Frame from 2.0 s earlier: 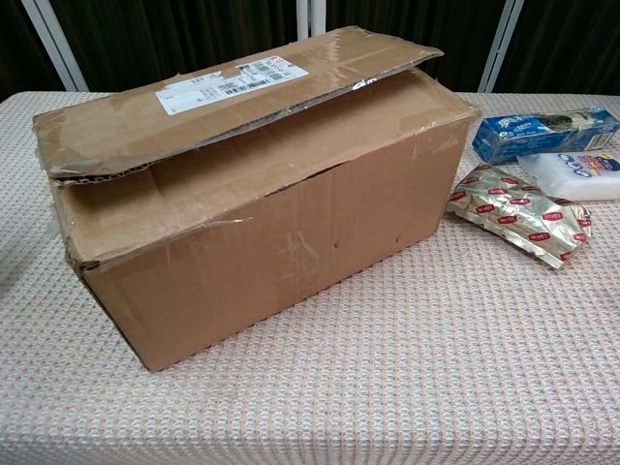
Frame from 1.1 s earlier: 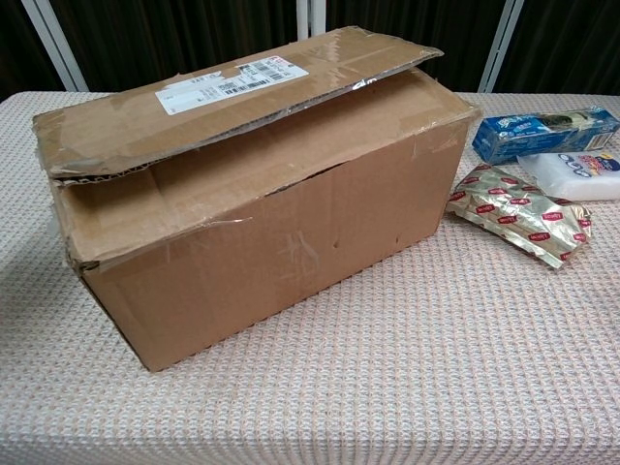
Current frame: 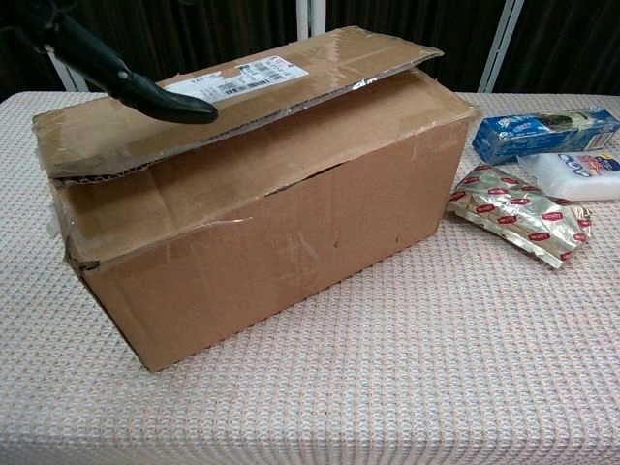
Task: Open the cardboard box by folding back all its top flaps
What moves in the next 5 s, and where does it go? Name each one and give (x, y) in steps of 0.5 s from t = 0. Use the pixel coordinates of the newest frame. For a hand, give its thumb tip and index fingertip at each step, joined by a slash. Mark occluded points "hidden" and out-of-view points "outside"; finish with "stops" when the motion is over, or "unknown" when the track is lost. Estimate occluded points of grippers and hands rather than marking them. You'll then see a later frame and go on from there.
left robot hand: (215, 114)/(247, 0) (232, 156)/(271, 13) (216, 163)/(273, 12) (205, 93)/(247, 0) outside outside outside outside outside outside outside
right robot hand: outside outside outside outside outside outside outside outside (469, 49)/(436, 2) (303, 74)/(241, 10) (250, 87)/(190, 55)

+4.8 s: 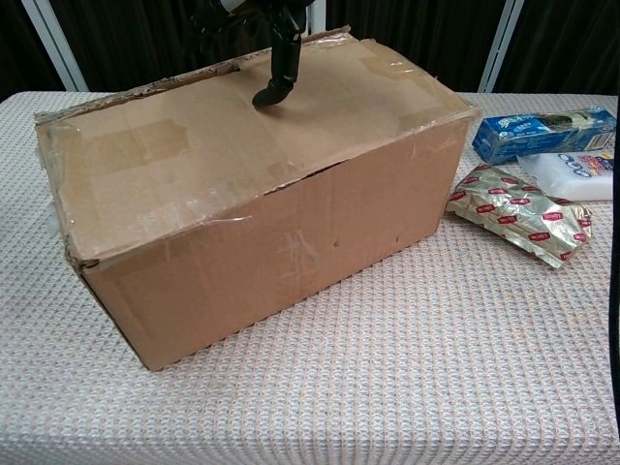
brown cardboard box: (254, 186) (254, 186) (254, 186) (257, 186) (257, 180) (255, 171) (257, 170) (263, 193) (265, 209) stops
right robot hand: (255, 103)/(190, 53) (244, 64)/(191, 58) (241, 44)/(194, 58) (248, 34)/(198, 47) outside outside outside (615, 19)/(513, 71) (491, 26)/(369, 58) (339, 76)/(235, 95) (291, 107)/(219, 127)

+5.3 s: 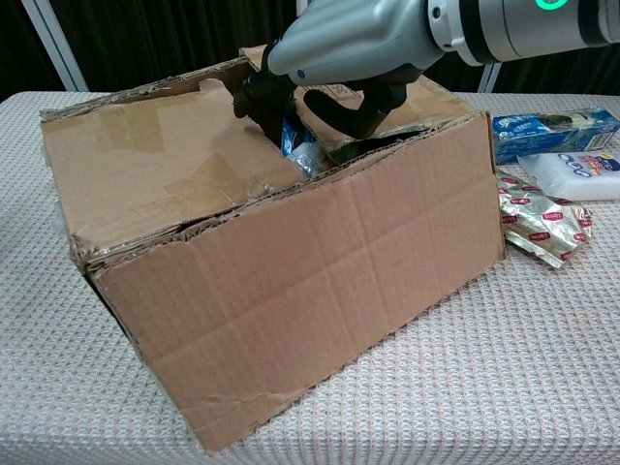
brown cardboard box: (265, 209) (277, 205) (279, 202) (281, 202) (282, 203) (278, 206) stops
left robot hand: outside outside outside outside outside outside (223, 2)/(281, 0) (285, 85)/(327, 101) (247, 100)/(280, 124) (232, 76)/(262, 94) (179, 0)/(208, 10)
right robot hand: (307, 96)/(239, 115) (368, 0)/(334, 35) outside outside outside outside outside outside outside outside outside

